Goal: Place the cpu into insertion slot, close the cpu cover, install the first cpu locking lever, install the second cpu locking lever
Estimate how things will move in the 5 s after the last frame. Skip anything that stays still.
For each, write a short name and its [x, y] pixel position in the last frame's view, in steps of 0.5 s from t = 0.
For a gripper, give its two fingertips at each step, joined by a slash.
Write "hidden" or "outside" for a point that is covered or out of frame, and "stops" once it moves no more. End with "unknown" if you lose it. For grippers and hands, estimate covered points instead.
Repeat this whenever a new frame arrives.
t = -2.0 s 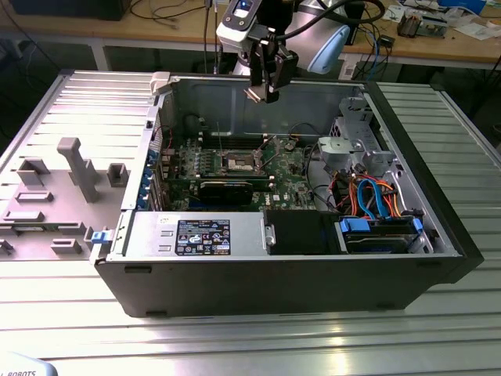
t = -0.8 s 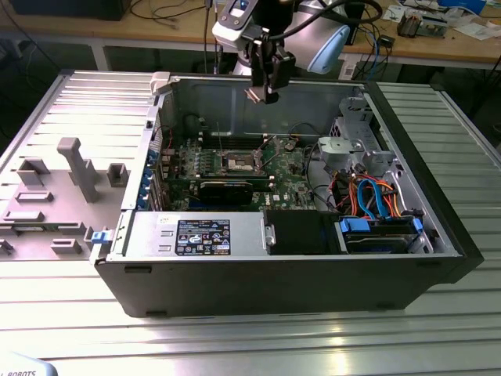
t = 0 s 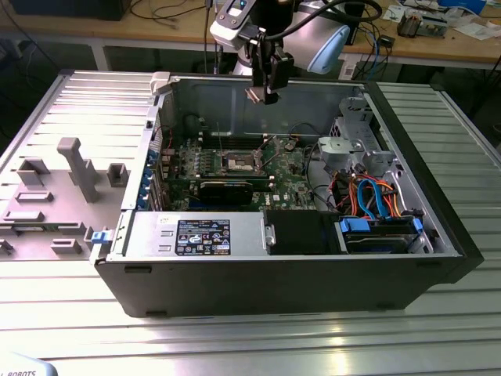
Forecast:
silver CPU chip: [261, 94] [261, 94] [261, 94] [261, 94] [261, 95] [259, 99] [258, 104] [258, 109] stops
gripper: [269, 102]/[259, 88] [269, 102]/[259, 88] [269, 102]/[259, 88] [269, 102]/[259, 88] [268, 103]/[259, 89] [265, 107]/[257, 93] [263, 113]/[257, 98] [262, 116]/[258, 102] stops

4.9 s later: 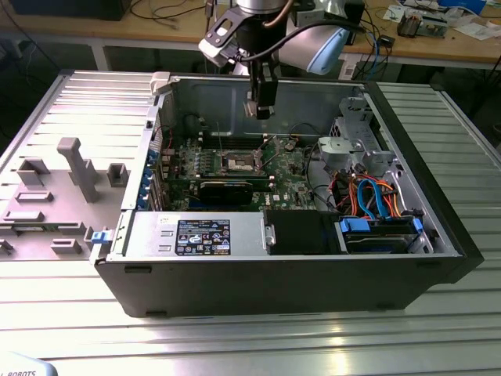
gripper: [262, 117]/[258, 103] [261, 120]/[258, 105] [261, 124]/[258, 109] [261, 124]/[258, 110] stops

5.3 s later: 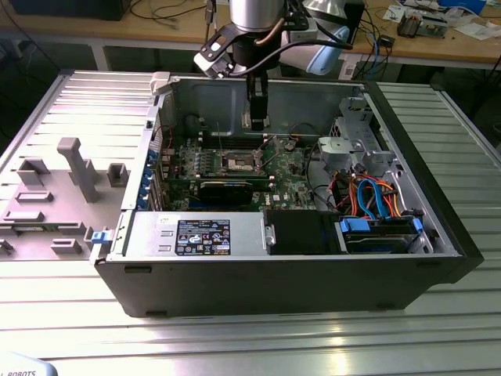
silver CPU chip: [255, 121] [255, 121] [255, 121] [255, 122] [254, 126] [254, 127] [254, 127] [254, 128] [252, 131] [251, 134] [249, 137]
gripper: [257, 129]/[256, 114] [257, 129]/[256, 114] [257, 129]/[256, 114] [257, 130]/[256, 115] [255, 135]/[254, 120] [255, 135]/[254, 120] [255, 135]/[254, 120] [255, 136]/[254, 121] [254, 139]/[253, 124] [251, 142]/[250, 127] [249, 145]/[247, 130]

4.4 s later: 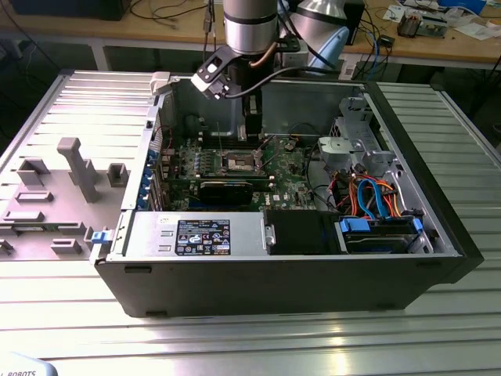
silver CPU chip: [251, 134] [250, 137] [248, 139] [247, 142] [247, 142] [247, 143] [247, 143] [246, 144] [245, 146] [245, 148] [244, 150]
gripper: [252, 141]/[251, 126] [249, 144]/[248, 129] [248, 149]/[246, 134] [247, 150]/[246, 135] [247, 150]/[246, 135] [247, 151]/[246, 136] [247, 151]/[246, 136] [247, 151]/[246, 136] [247, 152]/[246, 137] [245, 156]/[244, 141] [245, 159]/[243, 144]

